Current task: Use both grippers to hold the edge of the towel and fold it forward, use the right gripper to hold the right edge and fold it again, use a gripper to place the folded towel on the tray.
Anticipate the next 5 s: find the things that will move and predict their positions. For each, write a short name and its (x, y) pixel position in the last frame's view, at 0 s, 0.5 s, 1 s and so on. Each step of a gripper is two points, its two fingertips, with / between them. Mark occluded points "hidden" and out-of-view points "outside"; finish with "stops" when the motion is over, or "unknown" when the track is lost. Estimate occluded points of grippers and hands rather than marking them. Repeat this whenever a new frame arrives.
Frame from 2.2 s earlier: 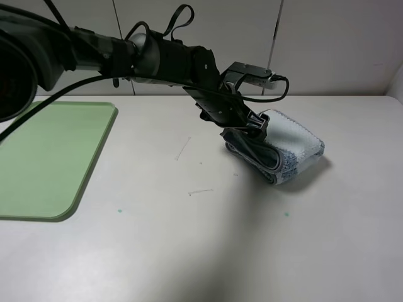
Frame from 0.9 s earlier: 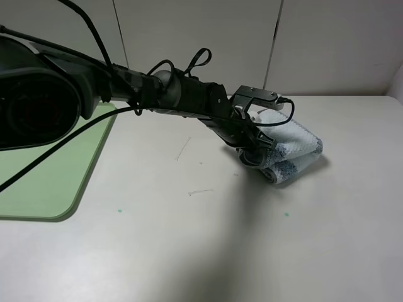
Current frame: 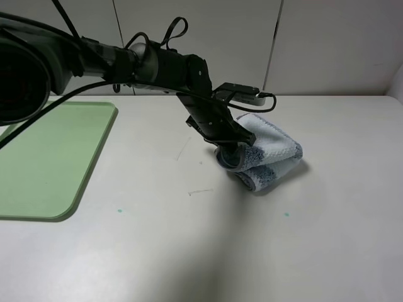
folded blue and white towel: (259, 152) (231, 162) (224, 167) stops
black robot gripper: (229, 154)/(237, 157) (200, 157)/(208, 159) (193, 162)/(202, 164) (187, 154)/(218, 164) (187, 133)/(233, 139) (174, 141)/(227, 135) (171, 151)/(222, 134) (184, 172)/(231, 149) (188, 182)/(235, 159) (194, 182)/(234, 161) (203, 176)/(225, 165)

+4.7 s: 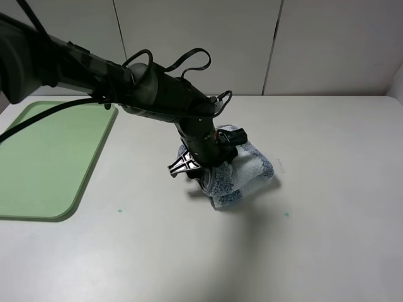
folded blue and white towel: (225, 167) (225, 166) (185, 155) (133, 142) (78, 131) (56, 130) (57, 136) (58, 143) stops
black robot gripper: (200, 181)/(230, 164) (205, 173)/(222, 166) (168, 148)/(185, 148) (120, 129)/(137, 133) (66, 120)/(84, 124) (37, 119)/(61, 122) (23, 124)/(61, 124) (9, 128)/(60, 126) (1, 120)/(44, 118) (0, 113)/(20, 112) outside

